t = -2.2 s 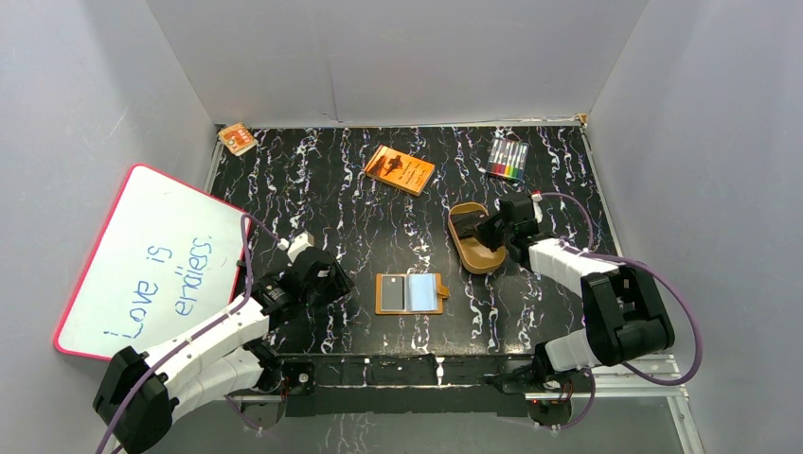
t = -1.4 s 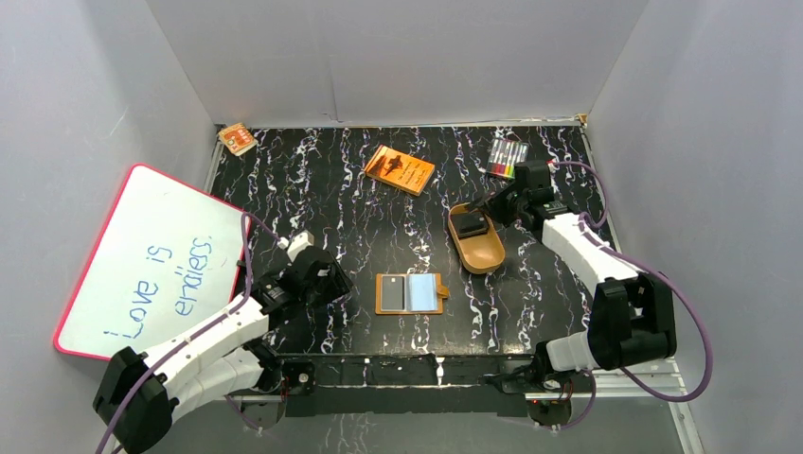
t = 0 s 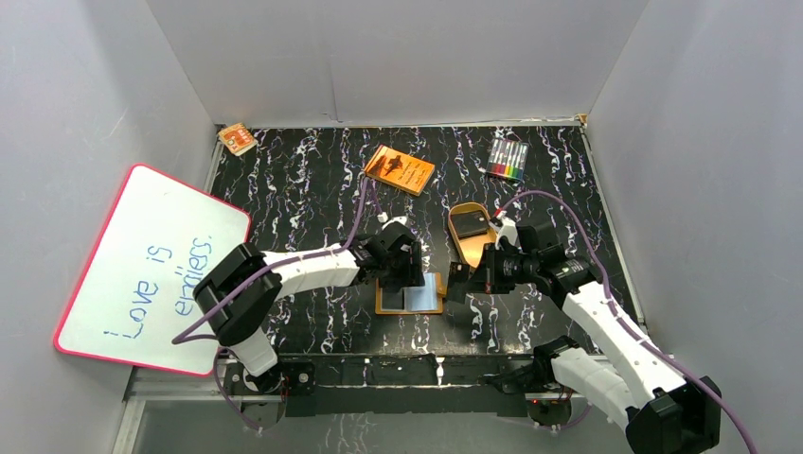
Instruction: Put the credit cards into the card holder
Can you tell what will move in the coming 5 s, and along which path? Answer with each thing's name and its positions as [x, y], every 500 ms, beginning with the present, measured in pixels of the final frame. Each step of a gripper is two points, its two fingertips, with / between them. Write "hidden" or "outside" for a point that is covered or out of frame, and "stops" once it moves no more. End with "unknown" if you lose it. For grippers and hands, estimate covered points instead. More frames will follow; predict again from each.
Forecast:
black credit card: [458, 281] [454, 289] [449, 297] [443, 300] [438, 303] [437, 305] [438, 300] [441, 293] [441, 279] [440, 265] [437, 269]
robot's right gripper: [464, 288]/[464, 288] [462, 295]/[462, 295] [456, 304]/[456, 304] [449, 305]/[449, 305] [445, 306]/[445, 306] [444, 307]/[444, 307] [440, 307]/[440, 307] [446, 295]/[446, 295] [448, 277]/[448, 277] stops

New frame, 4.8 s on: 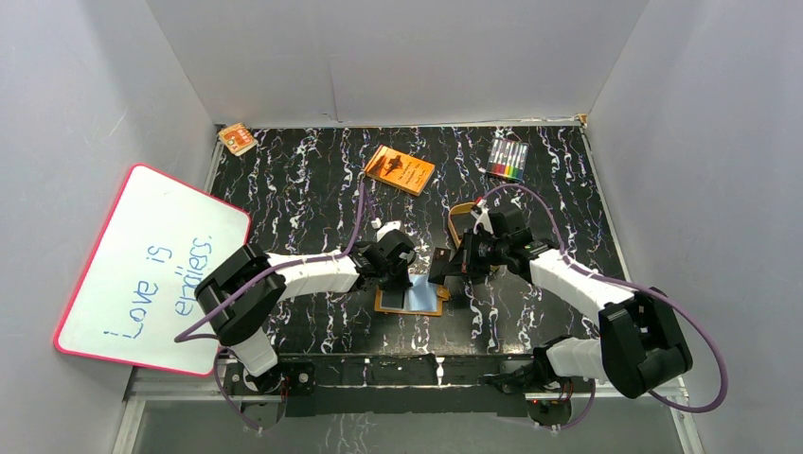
black credit card: [439, 265] [434, 276] [428, 276] [429, 274] [435, 270] [431, 282] [425, 296] [416, 302] [406, 307] stops
orange card holder: [409, 295] [409, 295] [398, 297] [392, 297] [388, 297] [388, 300] [389, 302] [386, 304] [383, 306] stops
robot's left gripper: [406, 285]/[408, 285] [406, 285]/[408, 285] [387, 288]/[402, 287] [376, 283]/[400, 281] [379, 278]/[407, 277] [387, 285]/[398, 285] [385, 290]/[390, 290] [383, 291]/[391, 291] [377, 288]/[398, 287] [371, 289]/[392, 289] [374, 294]/[377, 294]
robot's right gripper: [444, 272]/[444, 272] [439, 281]/[439, 281] [431, 280]/[431, 280] [425, 287]/[425, 287] [440, 277]/[440, 277] [454, 281]/[454, 281] [431, 301]/[431, 301] [419, 310]/[419, 310] [413, 311]/[413, 311] stops

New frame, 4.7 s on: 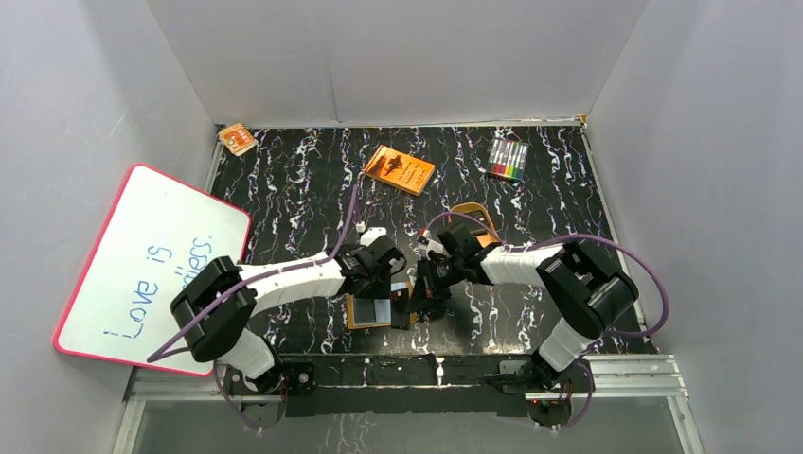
black credit card: [400, 309] [402, 306] [403, 308] [396, 309] [394, 305] [376, 297] [374, 299] stops
robot's left gripper: [373, 293]/[385, 293] [372, 294]/[375, 294] [370, 295]/[372, 295] [371, 294]/[373, 294] [363, 286]/[384, 285] [347, 281]/[368, 278] [344, 291]/[357, 289] [330, 295]/[341, 291] [323, 307]/[333, 302] [331, 306]/[340, 301] [332, 306]/[341, 302]
robot's right gripper: [406, 309]/[406, 309] [409, 307]/[409, 307] [411, 309]/[411, 309] [401, 311]/[401, 311] [397, 309]/[397, 309] [379, 297]/[379, 297] [374, 297]/[374, 297] [386, 306]/[386, 306] [384, 308]/[384, 308] stops

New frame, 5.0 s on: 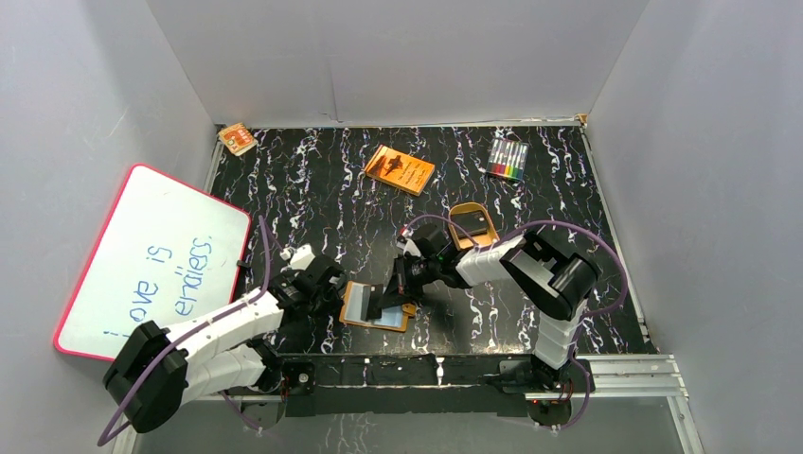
orange card holder: [376, 307] [375, 308] [379, 309] [384, 310] [389, 311] [391, 310] [391, 308] [392, 307] [392, 307] [393, 307] [383, 303]
robot's left gripper: [332, 306]/[341, 302] [338, 307]/[345, 303] [337, 309]/[344, 305] [328, 312]/[335, 308] [349, 306]/[351, 305] [354, 308]/[355, 307] [343, 297]/[345, 296] [341, 294]/[343, 293] [337, 299]/[339, 298] [336, 302]/[338, 301] [343, 309]/[345, 308]
robot's right gripper: [379, 305]/[379, 305] [370, 307]/[370, 307] [366, 304]/[376, 309] [375, 306]/[387, 309] [374, 305]/[387, 309] [370, 306]/[382, 310] [375, 298]/[394, 301] [398, 290]/[420, 290] [415, 311]/[439, 307] [431, 303]/[435, 302] [410, 288]/[410, 288]

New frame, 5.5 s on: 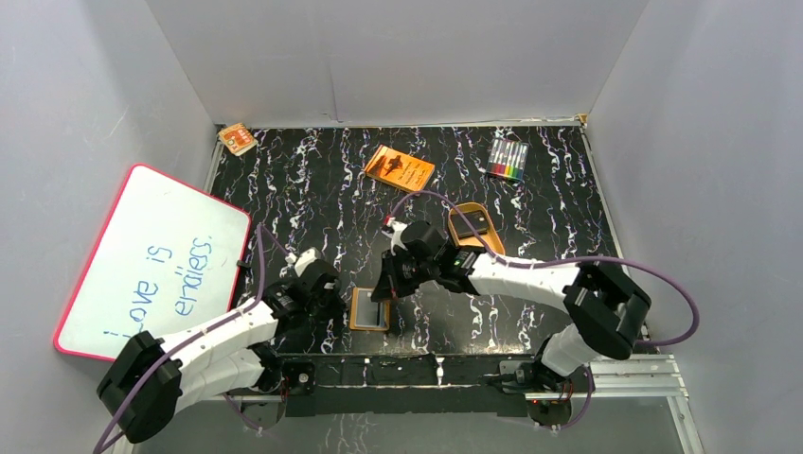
robot's left gripper: [345, 307]/[347, 306] [330, 305]/[332, 303] [323, 300]/[325, 299] [319, 296]/[323, 294] [317, 291]/[343, 278] [334, 290]/[363, 279] [338, 299]/[365, 290] [351, 295]/[357, 293] [352, 294]/[354, 293] stops
robot's right gripper: [373, 298]/[373, 298] [358, 297]/[358, 297] [336, 298]/[349, 297] [336, 270]/[361, 262] [386, 296]/[391, 295] [375, 302]/[380, 301] [375, 303]/[379, 301] [373, 302]/[380, 300] [382, 310]/[401, 309] [368, 307]/[384, 310] [364, 314]/[375, 317]

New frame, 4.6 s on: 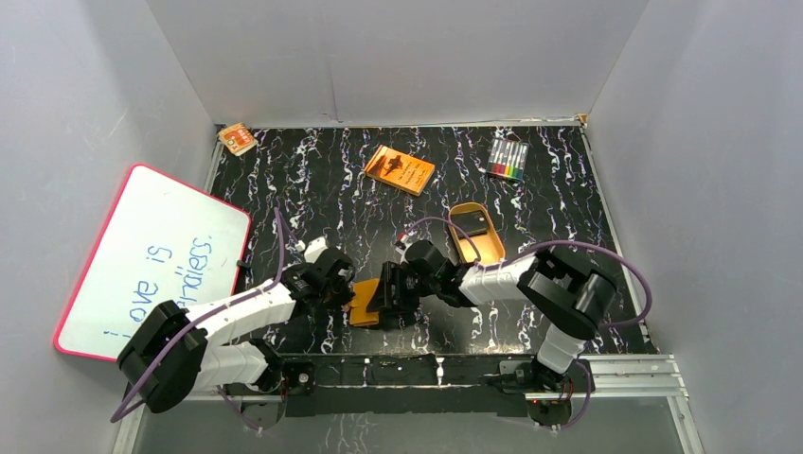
orange card holder: [366, 302] [366, 302] [368, 292] [386, 176] [410, 185] [425, 172] [419, 170] [396, 174] [394, 177] [386, 200] [377, 223]
robot's left gripper: [347, 296]/[349, 295] [346, 296]/[349, 295] [326, 298]/[350, 287] [302, 206]/[331, 183] [355, 179]/[381, 160] [384, 185]/[406, 168] [360, 188]/[380, 170] [376, 185]/[395, 169] [379, 180]/[387, 173] [380, 179]/[383, 177] [347, 197]/[351, 195]
robot's right gripper: [367, 308]/[383, 311] [365, 315]/[373, 318] [372, 308]/[372, 308] [406, 201]/[407, 201] [436, 185]/[436, 184] [444, 172]/[445, 172] [442, 170]/[443, 170] [418, 174]/[418, 173] [415, 175]/[416, 175] [407, 184]/[411, 176] [379, 215]/[396, 183]

